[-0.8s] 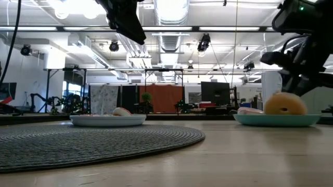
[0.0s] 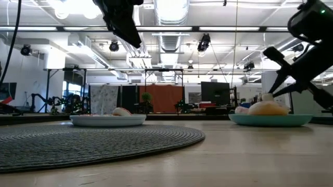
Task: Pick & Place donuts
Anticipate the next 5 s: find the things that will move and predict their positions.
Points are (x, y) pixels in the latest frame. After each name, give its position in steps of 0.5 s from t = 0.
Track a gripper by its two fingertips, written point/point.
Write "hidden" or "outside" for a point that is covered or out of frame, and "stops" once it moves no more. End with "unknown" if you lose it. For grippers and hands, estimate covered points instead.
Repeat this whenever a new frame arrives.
orange glazed donut: (268, 110) (268, 110) (268, 110) (263, 110) (256, 110) (255, 110) (255, 110) (252, 112) (248, 114) stops
white iced donut: (275, 105) (278, 105) (280, 106) (280, 108) (279, 110) (274, 113) (272, 115) stops
pink iced donut: (247, 113) (244, 113) (241, 113) (236, 113) (229, 113) stops
teal plate: (271, 120) (268, 120) (266, 120) (260, 120) (252, 120) stops
robot's left gripper: (138, 45)/(139, 42) (138, 45)/(140, 42) (139, 44)/(140, 42) (139, 44)/(140, 41) (138, 45)/(138, 43) (137, 45)/(137, 44) (135, 44)/(134, 42) (134, 44)/(134, 42) (133, 45)/(132, 43) (131, 32)/(129, 23) (104, 25)/(100, 11)
robot's right gripper: (268, 97)/(268, 98) (276, 102)/(276, 103) (284, 97)/(296, 103) (287, 102)/(297, 106) (280, 103)/(290, 106) (256, 102)/(264, 105) (248, 96)/(256, 98) (248, 103)/(255, 105) (231, 93)/(237, 95) (218, 68)/(221, 73) (233, 10)/(233, 15)

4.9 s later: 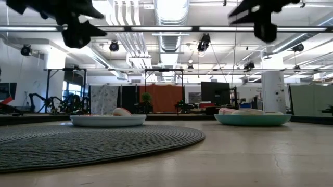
robot's left gripper: (105, 33)/(104, 20) (94, 32)/(88, 18) (86, 40)/(80, 27) (80, 35)/(74, 22) (80, 36)/(75, 22) (79, 37)/(70, 29) (80, 48)/(71, 43) (80, 50)/(72, 45) stops
robot's right gripper: (229, 22)/(230, 27) (246, 8)/(244, 15) (257, 36)/(255, 41) (258, 33)/(256, 38) (258, 32)/(256, 38) (258, 33)/(256, 38) (258, 33)/(256, 39) (258, 34)/(256, 39) (258, 35)/(256, 40) (281, 27)/(275, 30) (281, 33)/(276, 36)

